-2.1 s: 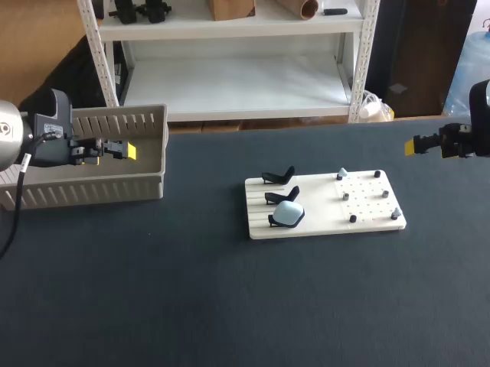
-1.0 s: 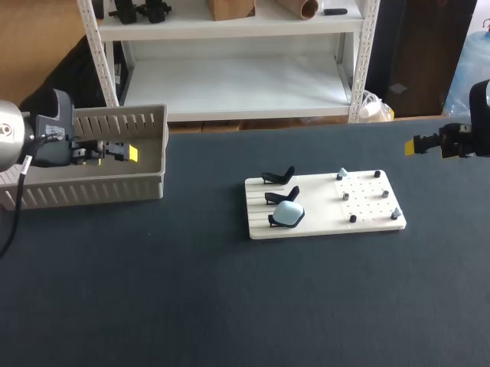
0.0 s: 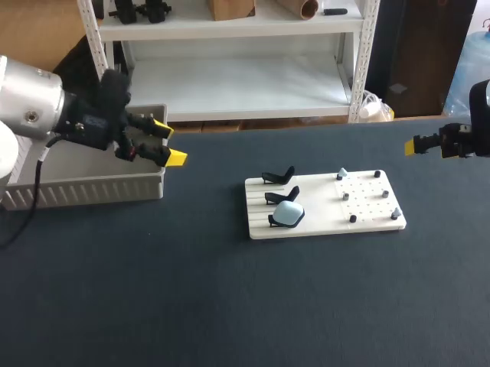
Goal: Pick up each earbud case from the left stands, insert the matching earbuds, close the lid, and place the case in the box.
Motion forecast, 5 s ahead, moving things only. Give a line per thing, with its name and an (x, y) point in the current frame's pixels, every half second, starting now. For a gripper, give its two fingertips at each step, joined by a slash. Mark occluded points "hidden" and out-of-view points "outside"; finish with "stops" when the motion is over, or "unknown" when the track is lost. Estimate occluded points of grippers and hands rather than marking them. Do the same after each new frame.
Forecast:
light blue earbud case: (288, 213) (288, 213) (288, 213) (288, 213) (288, 213) (288, 213) (288, 213) (288, 213) (288, 211) (289, 208) (290, 192)
robot's left gripper: (169, 134)/(182, 157) (212, 150)/(211, 181) (247, 174)/(244, 204) (270, 187)/(267, 216) (277, 199)/(275, 221) (278, 202)/(277, 222) (282, 203)/(281, 224) (284, 206)/(284, 223) (285, 208)/(285, 222) (285, 209)/(285, 217) (286, 189)/(286, 198)

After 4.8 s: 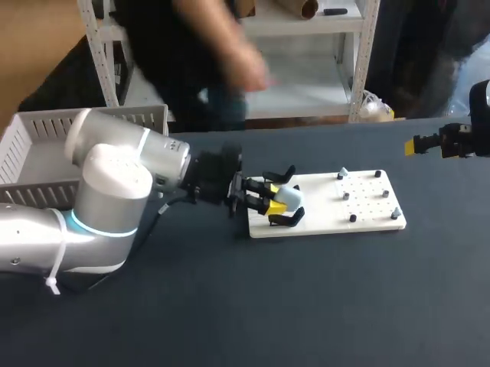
light blue earbud case: (288, 198) (292, 182) (295, 179) (296, 184) (299, 183) (304, 176) stops
robot's left gripper: (285, 200)/(285, 208) (292, 182)/(291, 192) (293, 178)/(293, 188) (293, 178)/(292, 188) (303, 184)/(302, 194) (303, 176)/(303, 186) stops
robot's right gripper: (409, 150)/(442, 153) (409, 150)/(442, 153) (409, 150)/(442, 153) (409, 150)/(442, 153) (406, 155)/(440, 158) (391, 174)/(422, 172) (366, 198)/(395, 191) (336, 206)/(365, 197) (307, 200)/(336, 196) (301, 194)/(330, 194) (302, 188)/(331, 190)

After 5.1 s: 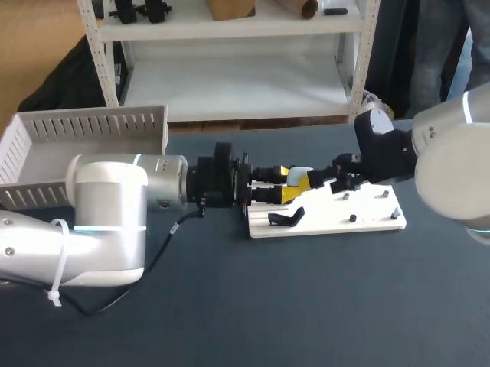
robot's right gripper: (302, 188)/(332, 189) (302, 180)/(332, 182) (303, 177)/(333, 177) (308, 188)/(338, 187) (304, 187)/(335, 188) (304, 179)/(335, 179) (321, 163)/(351, 154) (364, 172)/(397, 155) (381, 195)/(419, 178) (395, 208)/(418, 198) (393, 216)/(412, 207)

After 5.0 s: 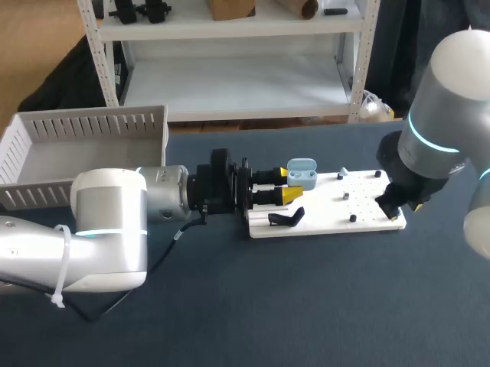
light blue earbud: hidden (397, 213) (397, 213) (397, 213) hidden hidden hidden hidden hidden hidden (337, 188)
robot's right gripper: (393, 216)/(412, 207) (390, 218)/(409, 209) (393, 218)/(409, 210) (394, 218)/(408, 213) (398, 218)/(405, 214) (399, 209)/(407, 206) (387, 197)/(394, 193) (361, 185)/(369, 180) (360, 184)/(368, 180) (341, 188)/(351, 188) (336, 191)/(346, 191)

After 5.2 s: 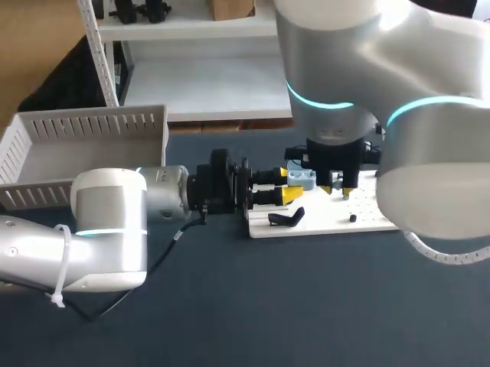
light blue earbud: (337, 188) (322, 184) (313, 180) (311, 175) (308, 171) (306, 173) stops
robot's right gripper: (335, 190)/(345, 191) (317, 182)/(326, 183) (317, 177)/(326, 179) (311, 171)/(320, 173) (309, 168)/(317, 170) (307, 169)/(315, 171) (306, 170)/(314, 172) (306, 171)/(315, 173) (307, 174)/(316, 176) (301, 161)/(316, 164) (332, 138)/(350, 144)

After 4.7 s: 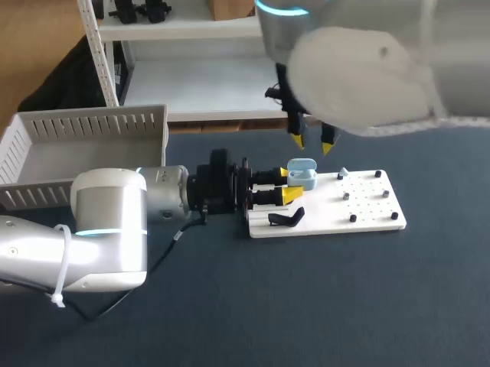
light blue earbud: (343, 173) (343, 173) (343, 173) (343, 173) (343, 173) (343, 173) (343, 173) (343, 173) (343, 173) (345, 169) (355, 153)
robot's right gripper: (306, 147)/(325, 152) (353, 137)/(373, 144) (359, 141)/(379, 147) (348, 160)/(368, 166) (341, 167)/(358, 174) (338, 169)/(354, 176) (340, 171)/(353, 176) (341, 171)/(353, 176) (340, 172)/(350, 176) (344, 171)/(350, 174) (353, 152)/(360, 156)

